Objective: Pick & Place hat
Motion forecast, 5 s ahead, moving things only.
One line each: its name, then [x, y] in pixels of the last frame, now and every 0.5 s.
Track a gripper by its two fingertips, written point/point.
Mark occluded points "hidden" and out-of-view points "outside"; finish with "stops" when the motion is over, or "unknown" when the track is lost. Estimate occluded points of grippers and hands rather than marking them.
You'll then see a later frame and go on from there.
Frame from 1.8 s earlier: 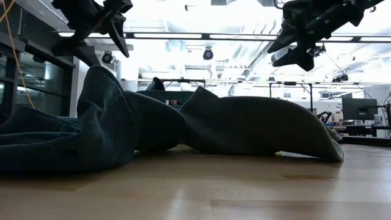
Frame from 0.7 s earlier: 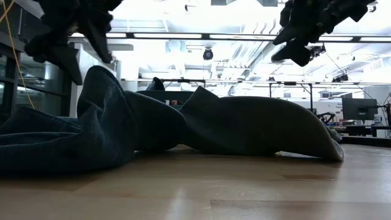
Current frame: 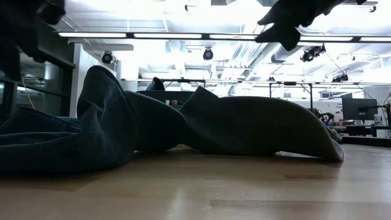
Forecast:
blue denim cap: [86, 125] [86, 125] [86, 125] [86, 125] [86, 125] [87, 117] [89, 94] [116, 72] [131, 56] [152, 61] [156, 45]
gray cap: [258, 125] [258, 125] [258, 125] [258, 125] [258, 125] [258, 125] [259, 124] [266, 122] [264, 128] stops
robot's left gripper: [23, 76]/[38, 59] outside/[7, 40] outside/[7, 38] outside/[8, 38] outside/[8, 38] outside/[8, 38] outside/[8, 38] [18, 63]/[35, 32] [29, 57]/[46, 25] [55, 45]/[73, 11] [95, 39]/[110, 9]
robot's right gripper: [257, 24]/[254, 40] [235, 30]/[227, 45] [203, 70]/[191, 59] [160, 125]/[152, 104] [156, 129]/[153, 116] [153, 123]/[153, 122] [142, 93]/[142, 93] [166, 73]/[167, 73] [161, 48]/[161, 48] [178, 54]/[178, 54] [178, 40]/[178, 39]

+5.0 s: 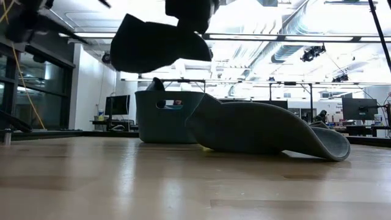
blue denim cap: [156, 45] [157, 47] [155, 46] [152, 45] [152, 46] [152, 46] [152, 47] [165, 47] [185, 46] [197, 45] [199, 44]
robot's left gripper: [95, 39]/[110, 9] [125, 42]/[134, 18] [137, 49]/[144, 28] [144, 47]/[151, 27] [148, 38]/[148, 37] [148, 38]/[148, 38] [147, 38]/[147, 38] [160, 40]/[160, 40] [176, 41]/[176, 41] [179, 36]/[179, 36] [179, 36]/[179, 36]
robot's right gripper: [178, 40]/[178, 39] [178, 43]/[178, 42] [171, 40]/[172, 40] [166, 36]/[166, 36] [165, 36]/[165, 36] [167, 37]/[167, 36] [165, 34]/[169, 28] [198, 25]/[200, 25] [212, 8]/[217, 19] [204, 19]/[209, 31] [194, 26]/[200, 38]

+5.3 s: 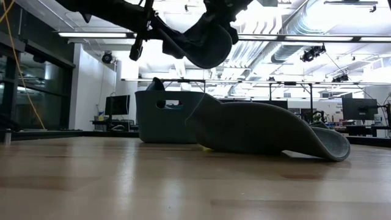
blue denim cap: [199, 45] [200, 45] [205, 50] [206, 55] [194, 52] [183, 79] [172, 102] [167, 105] [164, 106] stops
robot's left gripper: [178, 37]/[178, 37] [178, 37]/[178, 37] [173, 47]/[180, 33] [157, 43]/[171, 27] [132, 31]/[145, 16] [133, 37]/[143, 23] [129, 43]/[138, 28] [130, 42]/[138, 27] stops
robot's right gripper: [197, 31]/[200, 37] [200, 35]/[200, 35] [204, 40]/[204, 41] [214, 48]/[214, 49] [200, 48]/[200, 48] [175, 71]/[175, 71] [186, 101]/[187, 102] [179, 112]/[179, 112] [176, 110]/[182, 115] [171, 102]/[181, 112] [188, 91]/[197, 100]

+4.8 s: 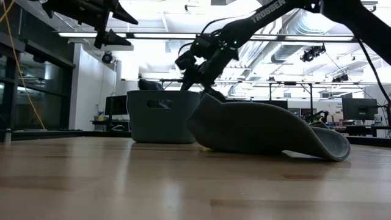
robot's left gripper: [131, 41]/[138, 24] [131, 42]/[138, 25] [132, 42]/[138, 25] [126, 50]/[133, 33] [110, 54]/[115, 32] [103, 44]/[105, 18] [104, 41]/[103, 12] [122, 51]/[125, 21] [140, 54]/[146, 22] [146, 47]/[151, 14] [146, 46]/[151, 13]
robot's right gripper: [178, 96]/[188, 105] [211, 84]/[220, 89] [224, 73]/[233, 77] [231, 71]/[241, 73] [219, 64]/[230, 69] [215, 61]/[226, 69] [275, 78]/[288, 86] [280, 111]/[294, 117] [267, 115]/[282, 124] [261, 111]/[279, 124] [258, 116]/[275, 131]

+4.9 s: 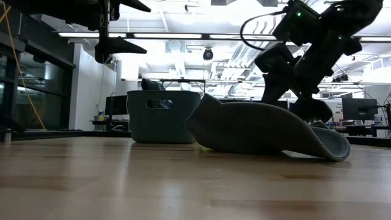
gray cap: [264, 128] [264, 128] [265, 129] [268, 124] [256, 76] [247, 55] [242, 68] [238, 99] [234, 119] [234, 125] [234, 128]
robot's left gripper: [146, 46]/[151, 13] [146, 46]/[151, 12] [146, 45]/[150, 11] [146, 45]/[150, 11] [146, 44]/[149, 9] [148, 38]/[150, 2] [150, 36]/[153, 4] [145, 39]/[153, 14] stops
robot's right gripper: [258, 116]/[275, 131] [257, 130]/[275, 145] [262, 138]/[274, 149] [273, 141]/[274, 143] [264, 82]/[265, 84] [253, 49]/[254, 50] [253, 64]/[254, 65] [243, 93]/[243, 94] [242, 116]/[243, 116] [237, 110]/[247, 114] [245, 98]/[256, 103]

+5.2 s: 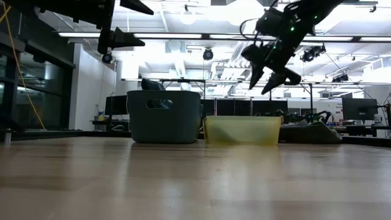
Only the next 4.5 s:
robot's right gripper: [249, 90]/[260, 95] [248, 75]/[256, 80] [274, 85]/[278, 85] [297, 108]/[299, 101] [300, 122]/[301, 112] [297, 127]/[300, 118] [299, 131]/[303, 124] [300, 134]/[303, 128] [310, 145]/[313, 139] [308, 145]/[311, 141]

